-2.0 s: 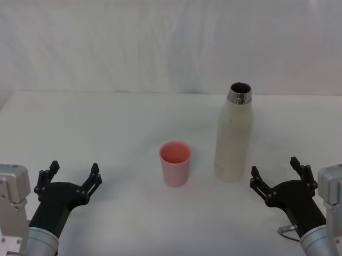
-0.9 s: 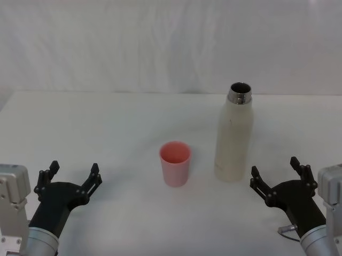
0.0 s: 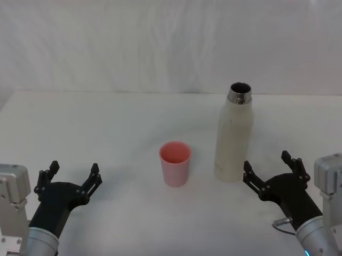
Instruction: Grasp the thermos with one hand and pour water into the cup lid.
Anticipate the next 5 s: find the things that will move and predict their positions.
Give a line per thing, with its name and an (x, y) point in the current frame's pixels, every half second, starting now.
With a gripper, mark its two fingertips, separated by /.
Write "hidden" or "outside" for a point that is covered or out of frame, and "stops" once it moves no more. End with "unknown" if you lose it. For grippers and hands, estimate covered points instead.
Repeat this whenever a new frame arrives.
robot's right gripper: (248, 163)/(284, 155) (236, 159)/(270, 150) (229, 155)/(262, 146) (225, 147)/(258, 137) (222, 142)/(255, 132) (222, 138)/(255, 129) (220, 136)/(252, 128) (218, 135)/(251, 125) stops

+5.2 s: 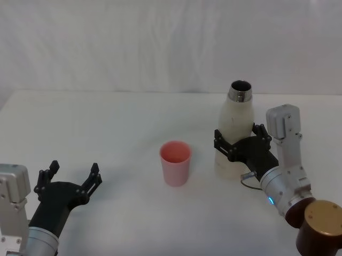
cream thermos bottle with steel neck: (235, 133) (240, 124) (248, 117) (250, 121) (243, 123) (237, 124) (234, 127) (233, 131) stops
robot's right gripper: (219, 133)/(249, 124) (223, 127)/(255, 117) (231, 123)/(263, 108) (233, 130)/(263, 109) (227, 135)/(252, 109) (222, 136)/(243, 109) (220, 141)/(237, 112) (220, 146)/(235, 116) (221, 148)/(232, 118) stops

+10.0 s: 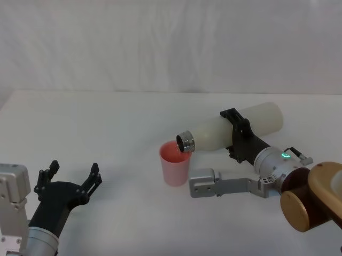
cream thermos bottle with steel neck: (232, 127) (232, 127) (232, 126) (233, 128) (238, 122) (241, 121) (243, 122) (243, 124) (239, 127) (235, 129) (232, 131)
robot's right gripper: (225, 145)/(224, 116) (225, 145)/(224, 116) (225, 145)/(224, 116) (225, 145)/(227, 115) (225, 138)/(238, 108) (233, 130)/(256, 104) (235, 123)/(265, 104) (225, 130)/(255, 115) (222, 129)/(252, 118) (217, 131)/(246, 120) (215, 133)/(244, 123)

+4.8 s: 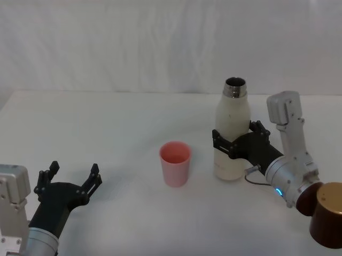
cream thermos bottle with steel neck: (232, 131) (232, 132) (230, 134) (229, 136) (228, 137) (229, 136) (230, 136) (230, 137) stops
robot's right gripper: (216, 132)/(245, 122) (216, 134)/(244, 124) (213, 136)/(242, 125) (212, 139)/(240, 127) (212, 140)/(239, 128) (211, 140)/(241, 127) (212, 141)/(241, 128) (219, 143)/(248, 131) (222, 146)/(251, 134) (224, 155)/(254, 142) (206, 177)/(235, 161)

